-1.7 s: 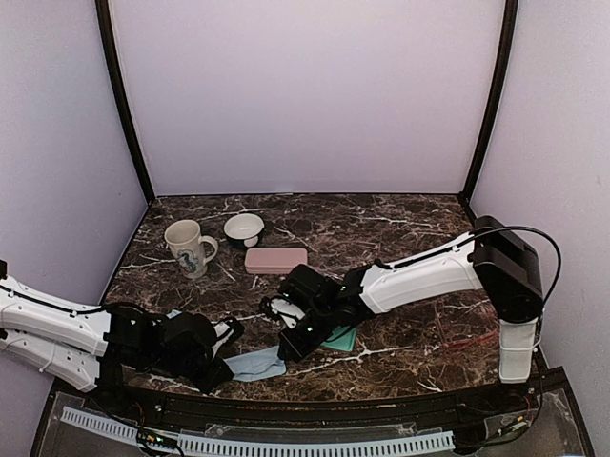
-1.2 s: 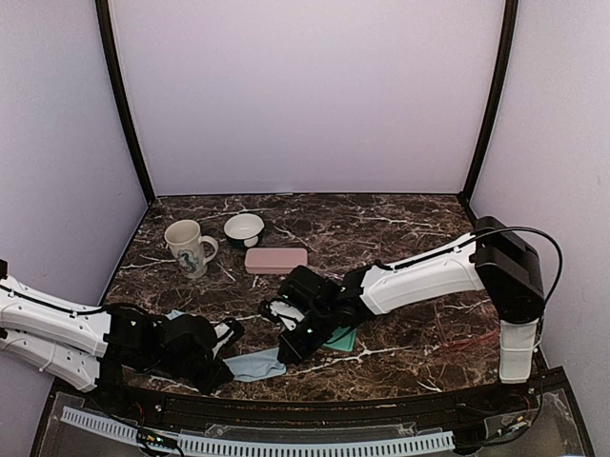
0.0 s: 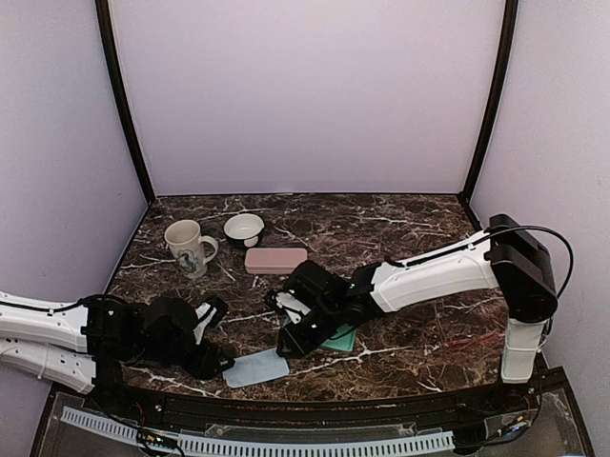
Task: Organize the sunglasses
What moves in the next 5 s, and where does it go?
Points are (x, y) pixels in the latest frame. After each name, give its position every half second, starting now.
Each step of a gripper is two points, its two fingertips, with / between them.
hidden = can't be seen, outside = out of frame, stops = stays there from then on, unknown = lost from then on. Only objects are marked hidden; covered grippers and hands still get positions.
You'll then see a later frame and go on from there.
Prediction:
robot's right gripper: (279, 353)/(289, 347) (277, 354)/(287, 349) (278, 353)/(288, 347) (280, 350)/(291, 344) (281, 349)/(292, 343) (281, 348)/(292, 342) (282, 348)/(292, 342) (282, 348)/(292, 342) (284, 349)/(294, 343) (283, 348)/(294, 342) (285, 340)/(296, 334)

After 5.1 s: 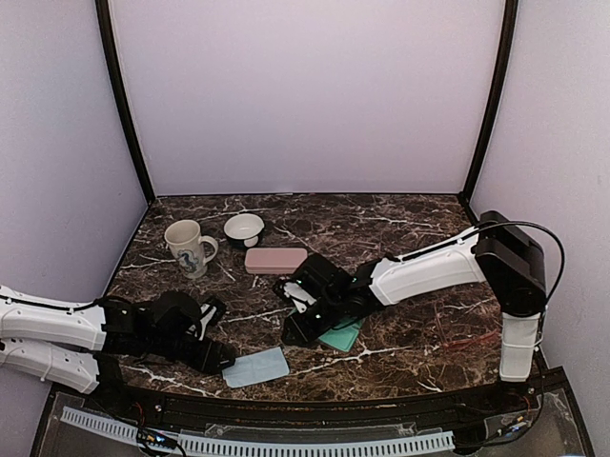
light blue cleaning cloth: (255, 368) (255, 368) (255, 368) (255, 368) (255, 368) (255, 368) (255, 368) (255, 363) (258, 351) (272, 340) (291, 329)
robot's left gripper: (218, 355)/(234, 361) (218, 360)/(231, 366) (219, 360)/(231, 365) (222, 360)/(232, 364) (223, 361)/(231, 365) (225, 362)/(231, 364) (226, 363)/(229, 364) (229, 361)/(229, 361) (234, 345)/(235, 345) (245, 335)/(246, 335) (269, 321)/(270, 322)
robot's right gripper: (284, 340)/(295, 334) (274, 346)/(284, 340) (273, 349)/(281, 344) (273, 350)/(280, 345) (274, 350)/(279, 346) (274, 350)/(278, 346) (275, 350)/(276, 349) (279, 348)/(280, 347) (283, 336)/(284, 336) (300, 330)/(300, 330) (318, 326)/(319, 326)

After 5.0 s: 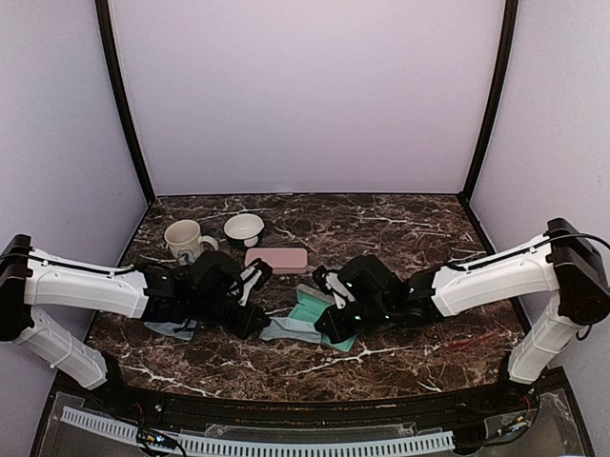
light blue cleaning cloth: (291, 329) (305, 331) (313, 331) (317, 330) stops
robot's left gripper: (268, 322)/(269, 323) (279, 323)/(279, 323) (289, 319)/(290, 320) (297, 315)/(298, 315) (300, 314)/(300, 314) (301, 313)/(301, 314) (303, 312)/(303, 312) (307, 306)/(307, 306) (306, 309)/(307, 309) (302, 306)/(308, 310) (295, 305)/(303, 311)
robot's right gripper: (317, 326)/(317, 326) (332, 325)/(333, 325) (340, 324)/(341, 324) (347, 325)/(347, 325) (348, 328)/(348, 328) (349, 325)/(350, 325) (350, 327)/(350, 326) (350, 327)/(350, 327) (350, 328)/(350, 328) (347, 330)/(353, 328) (344, 326)/(354, 324)

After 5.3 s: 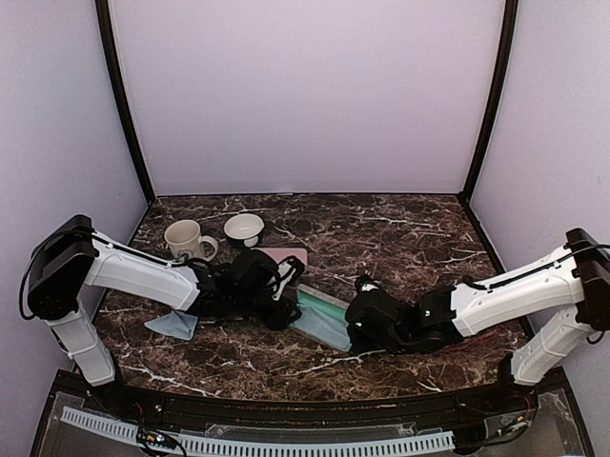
robot's left gripper: (287, 306)/(299, 314) (282, 310)/(294, 317) (288, 317)/(294, 320) (286, 322)/(292, 325) (281, 335)/(290, 339) (274, 325)/(288, 331) (250, 308)/(269, 317) (212, 303)/(234, 308) (213, 298)/(241, 304) (226, 296)/(255, 304) (234, 298)/(260, 306)
robot's right gripper: (348, 329)/(363, 327) (349, 336)/(364, 335) (347, 335)/(361, 334) (347, 337)/(361, 337) (348, 336)/(362, 336) (348, 335)/(362, 334) (347, 321)/(367, 317) (347, 300)/(375, 294) (379, 279)/(407, 279) (411, 303)/(441, 304) (422, 324)/(446, 323)

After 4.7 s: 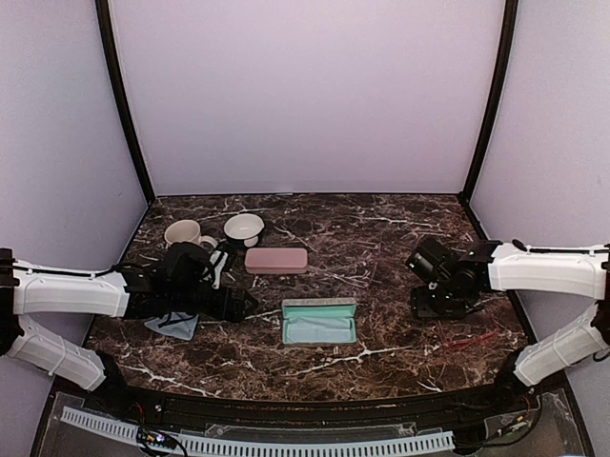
translucent red sunglasses: (466, 330) (466, 330) (442, 335) (424, 338) (417, 339) (417, 339) (415, 336) (411, 326) (395, 297) (350, 291) (325, 291)
robot's left gripper: (229, 296)/(257, 304) (235, 301)/(261, 309) (240, 301)/(266, 309) (242, 301)/(267, 310) (242, 304)/(267, 313) (245, 302)/(270, 312) (245, 303)/(270, 312) (245, 303)/(270, 312) (257, 282)/(279, 295) (270, 262)/(291, 272) (281, 260)/(295, 263)
robot's right gripper: (415, 311)/(445, 311) (423, 326)/(439, 325) (409, 332)/(414, 331) (367, 326)/(385, 326) (405, 300)/(428, 303) (433, 308)/(452, 310) (437, 320)/(444, 320) (439, 319)/(441, 319) (427, 278)/(428, 278) (377, 267)/(378, 267) (347, 263)/(348, 263)

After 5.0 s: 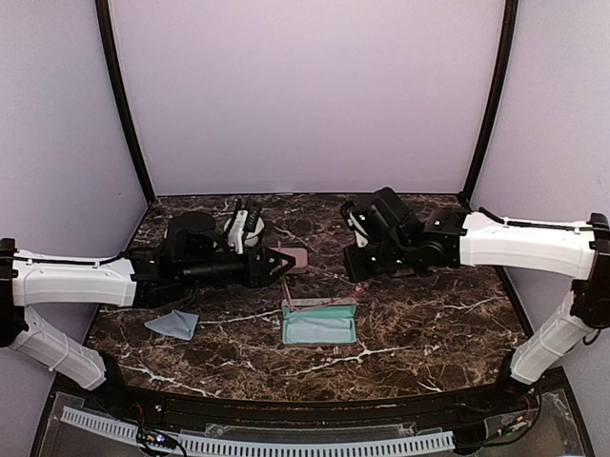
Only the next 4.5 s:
translucent red sunglasses: (323, 291) (322, 290) (322, 290) (326, 296) (324, 302) (324, 304) (324, 304) (322, 302) (314, 292) (311, 287)
robot's left gripper: (282, 261)/(295, 262) (283, 262)/(296, 262) (282, 267)/(288, 267) (294, 279)/(296, 279) (317, 288)/(321, 288) (325, 296)/(330, 298) (325, 300)/(332, 304) (307, 283)/(323, 293) (271, 293)/(292, 293) (271, 291)/(292, 285)
robot's right gripper: (346, 263)/(348, 263) (345, 261)/(346, 261) (344, 262)/(346, 261) (345, 263)/(346, 262) (343, 268)/(345, 268) (342, 270)/(343, 270) (341, 271)/(342, 271) (342, 270)/(343, 270) (334, 258)/(336, 257) (329, 252)/(331, 251)

